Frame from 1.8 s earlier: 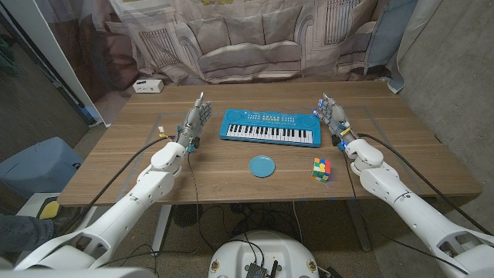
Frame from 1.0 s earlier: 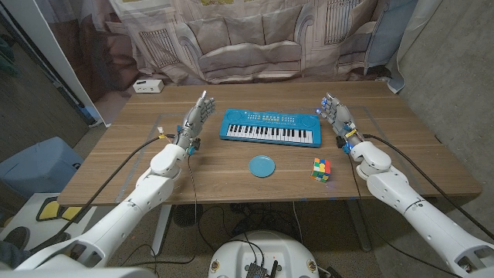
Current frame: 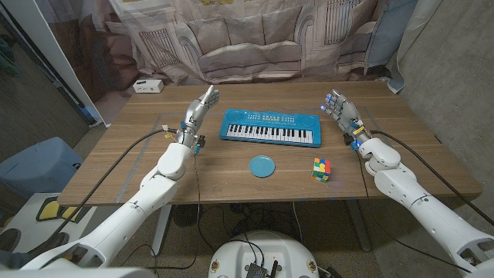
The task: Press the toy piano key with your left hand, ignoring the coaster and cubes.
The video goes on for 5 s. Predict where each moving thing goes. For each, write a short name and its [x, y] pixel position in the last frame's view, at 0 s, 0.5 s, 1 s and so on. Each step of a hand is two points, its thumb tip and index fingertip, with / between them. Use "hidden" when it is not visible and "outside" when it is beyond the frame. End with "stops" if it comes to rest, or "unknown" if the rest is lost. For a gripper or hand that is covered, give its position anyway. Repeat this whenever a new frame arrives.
left robot hand: [212, 86]/[218, 91] [218, 87]/[220, 90] [224, 88]/[222, 89] [231, 92]/[227, 89] [237, 98]/[231, 93] [243, 104]/[234, 97] [248, 109]/[236, 100] [251, 110]/[237, 102] [253, 110]/[235, 104] stops
right robot hand: [322, 107]/[328, 96] [323, 107]/[329, 95] [324, 106]/[331, 94] [325, 107]/[332, 95] [326, 108]/[333, 97] [327, 110]/[334, 98] [329, 112]/[336, 100] [330, 114]/[337, 102] stops

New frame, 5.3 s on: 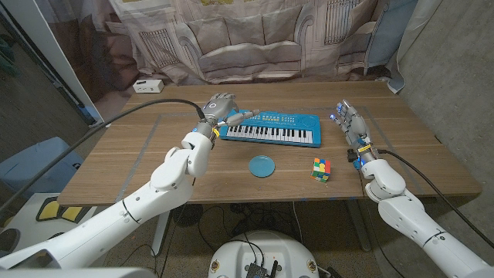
left robot hand: [259, 111]/[238, 109] [259, 115]/[237, 110] [260, 119]/[236, 110] [261, 123]/[237, 112] [262, 127]/[239, 116] [263, 131]/[241, 119] [264, 134]/[244, 123] [265, 135]/[245, 125] stops

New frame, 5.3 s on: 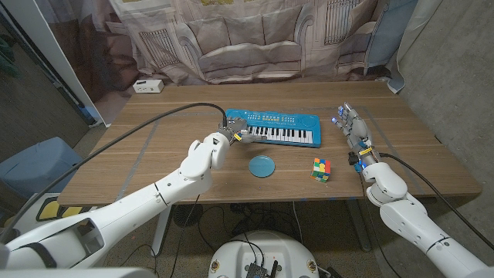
robot's left hand: [257, 137] [256, 139] [255, 142] [254, 144] [254, 143] [253, 140] [252, 138] [252, 136] [252, 134] [252, 129] [253, 124]

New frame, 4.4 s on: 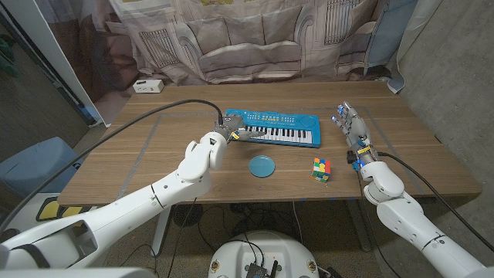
left robot hand: [264, 133]/[244, 124] [264, 132]/[245, 120] [263, 131]/[246, 117] [261, 125]/[244, 112] [258, 119]/[241, 108] [253, 111]/[238, 103] [249, 102]/[239, 100] [242, 95]/[237, 95] [234, 91]/[232, 92] [226, 88]/[228, 92] [222, 87]/[225, 92]
right robot hand: [333, 117]/[340, 107] [333, 118]/[341, 107] [334, 118]/[342, 107] [335, 118]/[342, 106] [335, 117]/[343, 106] [335, 116]/[342, 104] [333, 114]/[341, 103] [329, 112]/[336, 101] [324, 110]/[330, 98] [321, 107]/[326, 95] [321, 107]/[326, 95]

